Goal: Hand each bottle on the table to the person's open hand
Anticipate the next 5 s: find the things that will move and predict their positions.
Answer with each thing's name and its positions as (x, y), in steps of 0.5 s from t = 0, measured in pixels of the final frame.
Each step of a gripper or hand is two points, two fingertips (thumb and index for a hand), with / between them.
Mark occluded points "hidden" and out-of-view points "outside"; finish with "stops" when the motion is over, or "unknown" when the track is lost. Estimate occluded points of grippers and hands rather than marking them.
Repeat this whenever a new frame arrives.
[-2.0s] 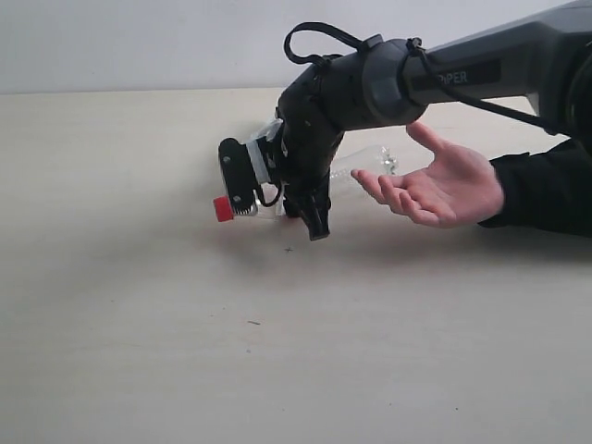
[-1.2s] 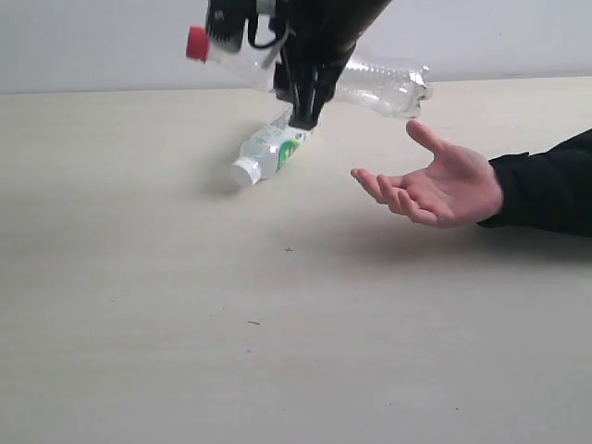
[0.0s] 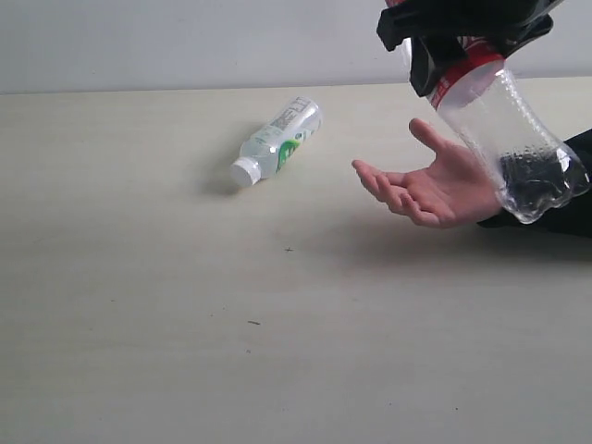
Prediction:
clear cola bottle with red cap and label: (484, 106) (456, 152) (441, 155) (435, 155) (435, 153) (440, 155) hidden hidden hidden hidden hidden
person's hand: (413, 121)/(353, 162) (427, 123)/(356, 152) (443, 122)/(372, 135) (449, 117)/(381, 127) (448, 100)/(383, 121) (466, 72)/(418, 95) (555, 0)/(530, 0) outside outside outside outside
robot's right gripper: (414, 86)/(470, 69) (404, 137)/(453, 128) (393, 147)/(439, 139) (381, 143)/(444, 132) (373, 124)/(453, 111) outside outside outside outside stops

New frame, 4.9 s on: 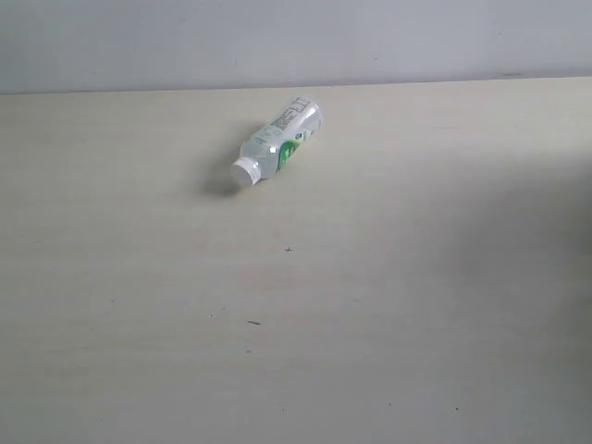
person's hand: outside outside outside outside outside outside outside (407, 98)/(340, 163) (405, 104)/(340, 168) (404, 108)/(340, 171) (404, 110)/(340, 170)
robot's right gripper: outside outside outside outside outside outside outside outside outside (446, 17)/(447, 17) (410, 16)/(410, 16)

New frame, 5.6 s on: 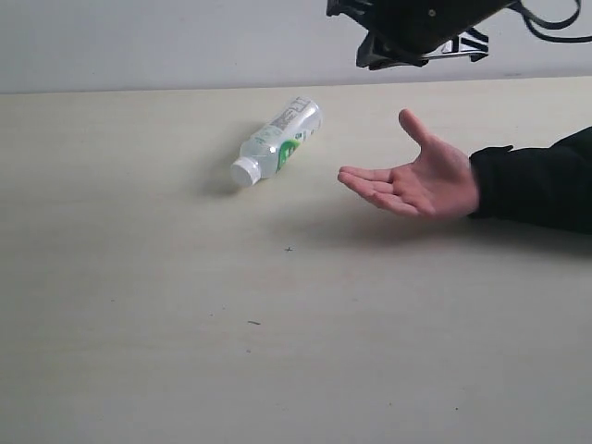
robot's right gripper: (362, 58)/(371, 60) (271, 72)/(314, 92) (267, 105)/(306, 128) (272, 88)/(317, 96) (315, 111)/(306, 61) (320, 115)/(318, 72) (360, 119)/(381, 103) (334, 83)/(334, 83) (257, 59)/(258, 59) (267, 111)/(275, 113) (246, 120)/(296, 146)

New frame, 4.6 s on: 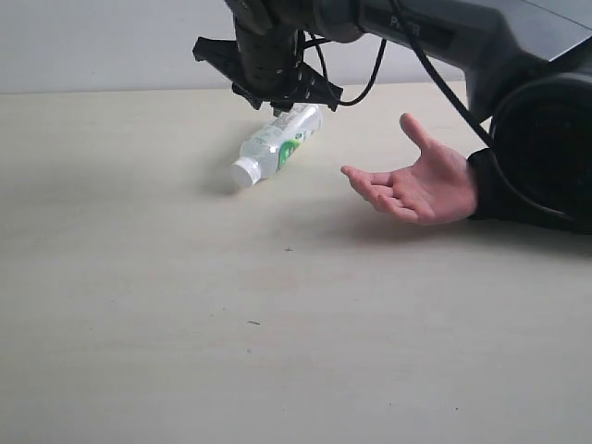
white-capped bottle with green label: (278, 141) (278, 141) (278, 141) (279, 141) (279, 145) (281, 127) (283, 103) (292, 95) (414, 105) (442, 176) (443, 178)
person's hand: (404, 116)/(342, 167) (404, 116)/(342, 167) (404, 116)/(342, 167) (405, 116)/(343, 167) (405, 116)/(343, 167) (405, 116)/(343, 167) (405, 116)/(344, 167) (405, 117)/(344, 166) (405, 117)/(344, 166) (406, 117)/(344, 166) (409, 116)/(360, 157)
robot's right gripper: (260, 101)/(281, 109) (250, 122)/(299, 147) (256, 117)/(303, 143) (259, 126)/(303, 153) (267, 132)/(302, 153) (274, 125)/(314, 141) (227, 86)/(277, 91) (258, 90)/(313, 85) (369, 98)/(427, 93) (406, 175)/(460, 165) (426, 177)/(479, 172)

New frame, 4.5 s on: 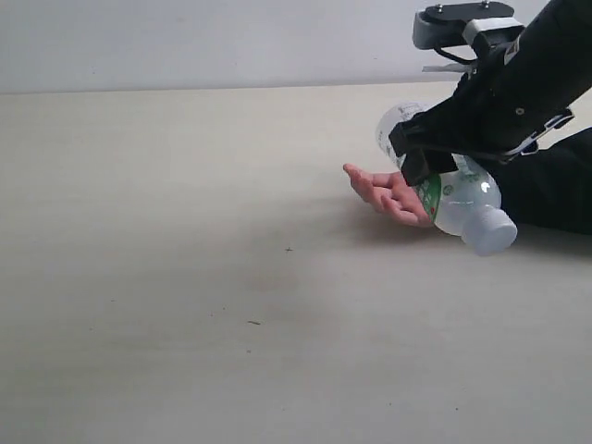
white-capped bottle with green label: (442, 176) (443, 178) (443, 179) (442, 181) (438, 183) (435, 186) hidden hidden hidden hidden hidden
person's hand: (406, 117)/(344, 166) (409, 116)/(360, 157) (412, 116)/(376, 147) (416, 115)/(385, 140) (420, 112)/(384, 139) (421, 111)/(384, 140) outside outside outside outside outside
robot's right gripper: (406, 175)/(460, 165) (426, 177)/(479, 172) (417, 215)/(466, 209) (405, 174)/(454, 170) (403, 182)/(451, 178) (394, 179)/(457, 175) (400, 112)/(468, 110) (526, 56)/(528, 56) outside outside outside

